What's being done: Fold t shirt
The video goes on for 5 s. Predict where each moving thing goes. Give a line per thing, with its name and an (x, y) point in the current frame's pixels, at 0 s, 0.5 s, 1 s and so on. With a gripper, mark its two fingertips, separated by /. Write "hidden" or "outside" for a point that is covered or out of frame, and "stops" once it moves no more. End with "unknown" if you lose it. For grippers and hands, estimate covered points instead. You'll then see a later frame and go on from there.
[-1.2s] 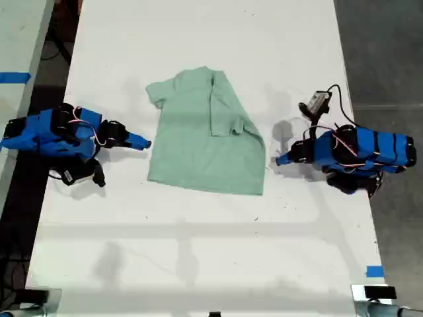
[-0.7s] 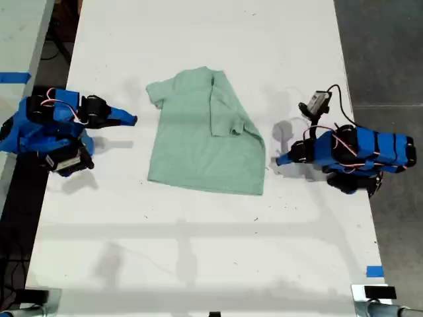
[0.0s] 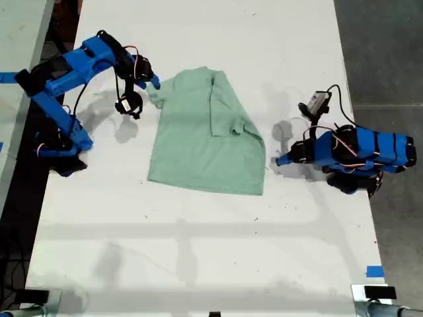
robot's left gripper: (152, 81)/(159, 81) (153, 80)/(161, 80) (153, 85)/(154, 85) (171, 78)/(172, 78) (202, 94)/(204, 94) (174, 54)/(174, 54) (149, 114)/(149, 114) (149, 135)/(150, 135) stops

